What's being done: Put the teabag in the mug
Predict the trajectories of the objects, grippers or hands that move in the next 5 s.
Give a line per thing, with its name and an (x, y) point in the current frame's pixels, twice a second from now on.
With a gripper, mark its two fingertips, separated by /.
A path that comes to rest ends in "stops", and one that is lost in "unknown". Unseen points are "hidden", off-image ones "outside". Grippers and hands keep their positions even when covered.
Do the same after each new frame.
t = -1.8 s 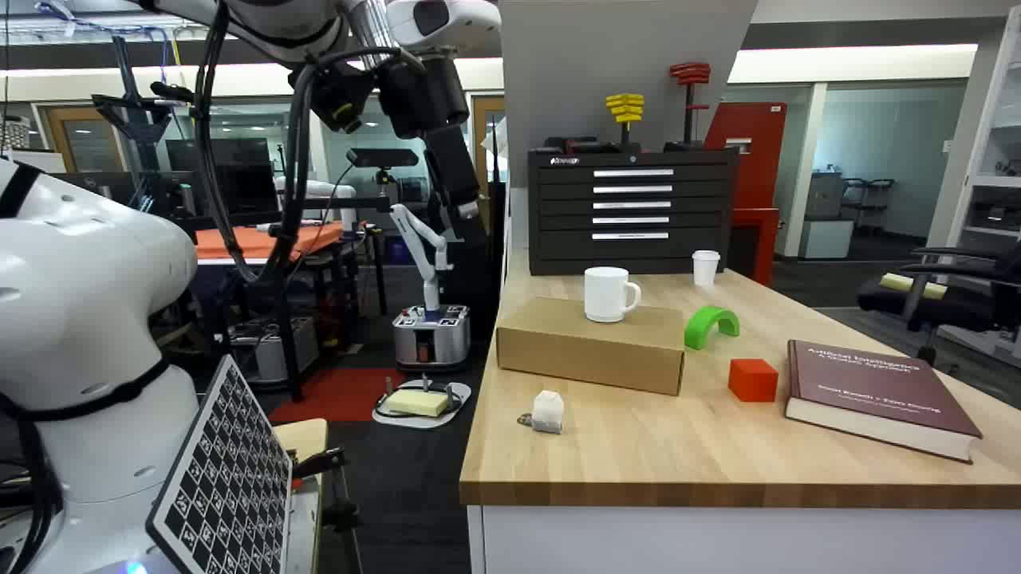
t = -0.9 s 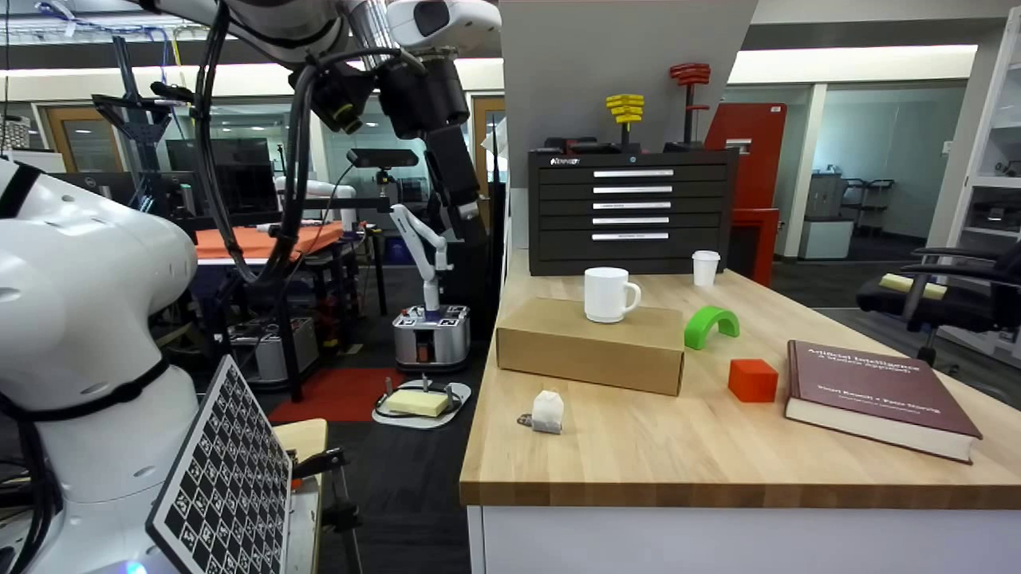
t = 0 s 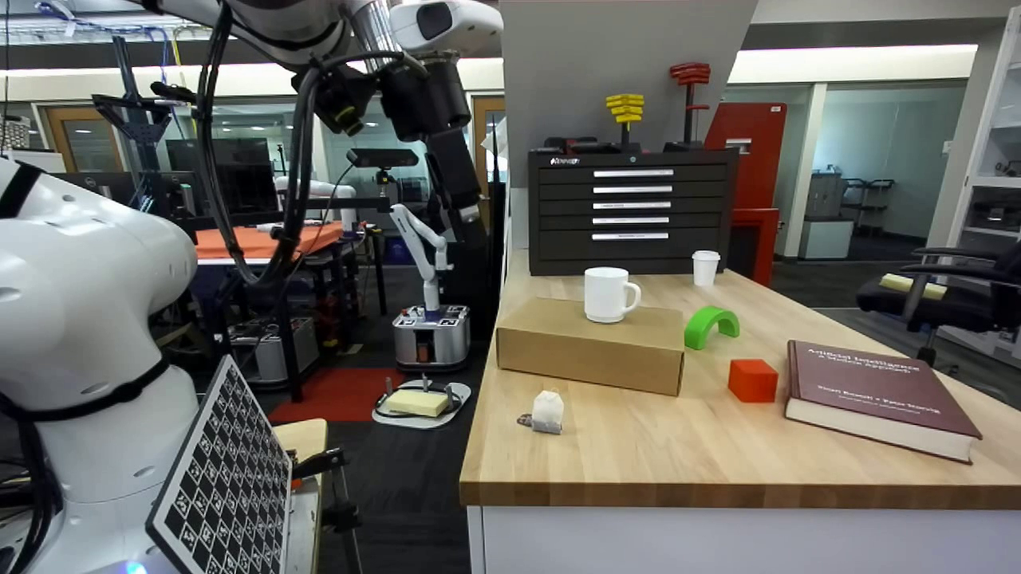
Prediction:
gripper: (479, 244)/(467, 239) (486, 269)/(472, 260) (503, 302)/(483, 287) (507, 333)/(484, 311) (524, 367)/(497, 342) (549, 400)/(520, 374) (562, 406)/(536, 381) (566, 409)/(543, 384) (562, 424)/(538, 397) (564, 422)/(542, 400) (560, 420)/(550, 410)

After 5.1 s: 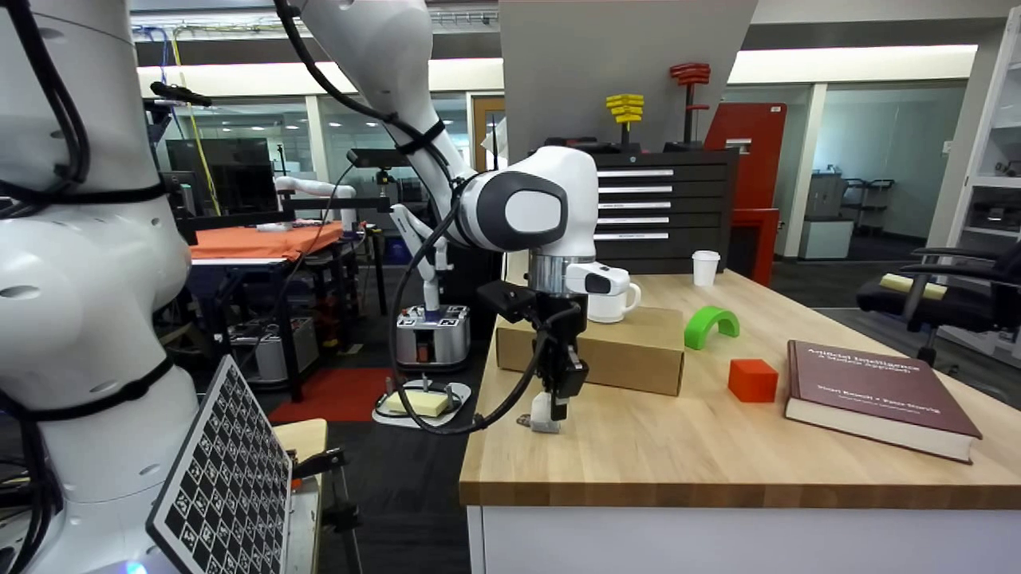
white teabag: (546, 413) (561, 404) (574, 381) (585, 338) (588, 307) (593, 304) (602, 295) (612, 265) (605, 261) (603, 260) (601, 272)
gripper: (559, 419)/(552, 412) (565, 416)/(564, 415) (591, 377)/(590, 377) (598, 337)/(597, 336) (598, 306)/(598, 305) (597, 312)/(596, 312) (611, 295)/(610, 294) (623, 262)/(622, 262) (609, 263)/(608, 263) (608, 261)/(607, 261) (604, 276)/(604, 276)

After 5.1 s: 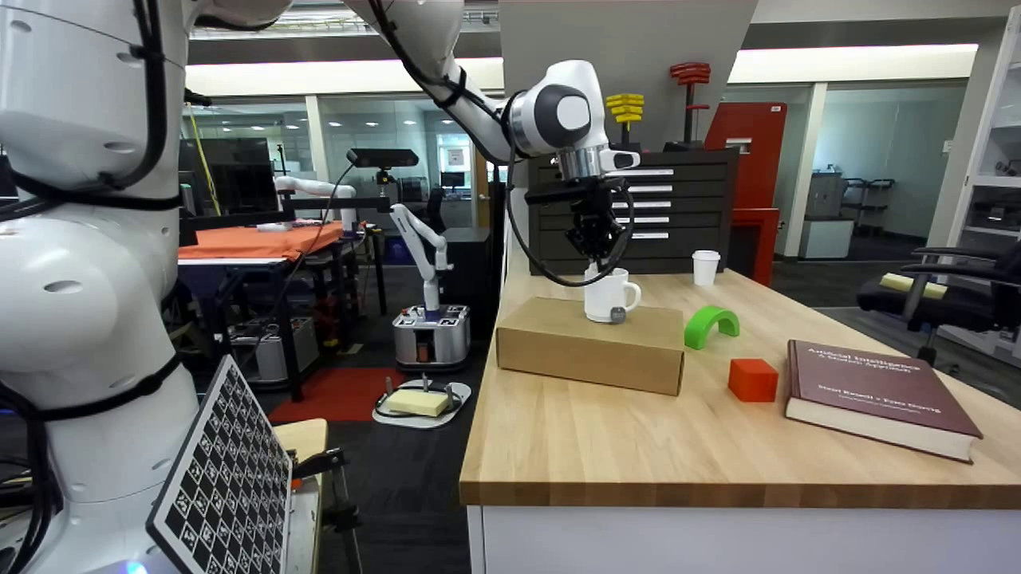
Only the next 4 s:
white teabag: (600, 276) (604, 298) stops
gripper: (604, 277)/(604, 277) (616, 273)/(601, 272) (631, 257)/(597, 257) (632, 246)/(594, 246) stops

